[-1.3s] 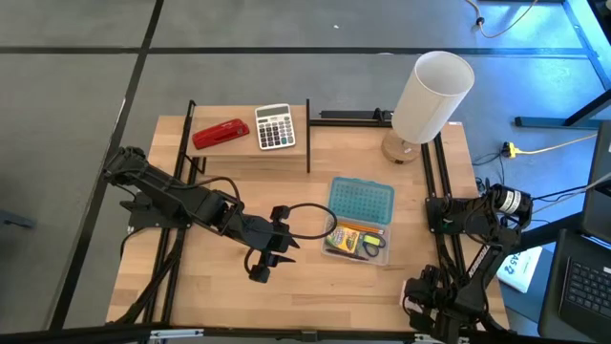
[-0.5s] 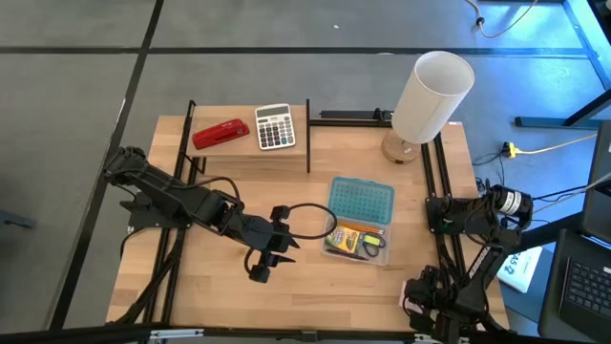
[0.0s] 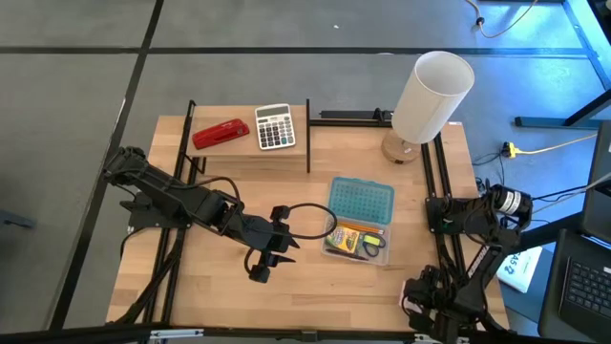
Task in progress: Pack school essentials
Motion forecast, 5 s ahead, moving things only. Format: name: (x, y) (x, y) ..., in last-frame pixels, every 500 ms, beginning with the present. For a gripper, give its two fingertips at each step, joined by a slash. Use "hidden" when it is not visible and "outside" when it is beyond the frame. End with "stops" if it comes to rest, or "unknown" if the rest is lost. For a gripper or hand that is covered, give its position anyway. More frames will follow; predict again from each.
pink sticky note pad: (413, 296) (412, 297) (410, 299) (409, 300) (393, 287) hidden hidden hidden hidden hidden hidden
robot's left gripper: (298, 248)/(295, 260) (298, 248)/(295, 260) (298, 248)/(295, 260) (298, 248)/(295, 260) (300, 242)/(297, 254) (297, 244)/(294, 256) (297, 238)/(295, 251) (299, 228)/(299, 240) stops
robot's right gripper: (408, 309)/(416, 285) (407, 308)/(415, 284) (408, 308)/(415, 287) (401, 310)/(410, 289) (387, 301)/(397, 279) (372, 274)/(381, 251) (365, 259)/(371, 238) stops

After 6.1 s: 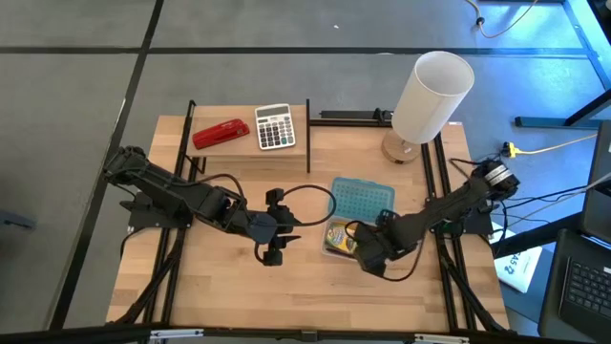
robot's left gripper: (300, 224)/(300, 236) (300, 224)/(300, 236) (301, 223)/(302, 235) (288, 212)/(289, 216) (256, 199)/(256, 199) (231, 189)/(231, 189) (218, 183)/(218, 183) (221, 186)/(221, 186) (233, 196)/(233, 196) (239, 201)/(239, 201) (239, 201)/(239, 201)
robot's right gripper: (369, 256)/(377, 233) (372, 241)/(377, 227) (376, 226)/(377, 224) (384, 211)/(385, 211) (393, 200)/(393, 200) (397, 197)/(397, 197) (404, 193)/(404, 193) (404, 191)/(404, 191) (401, 197)/(401, 197) (396, 207)/(396, 207) (391, 214)/(391, 213)

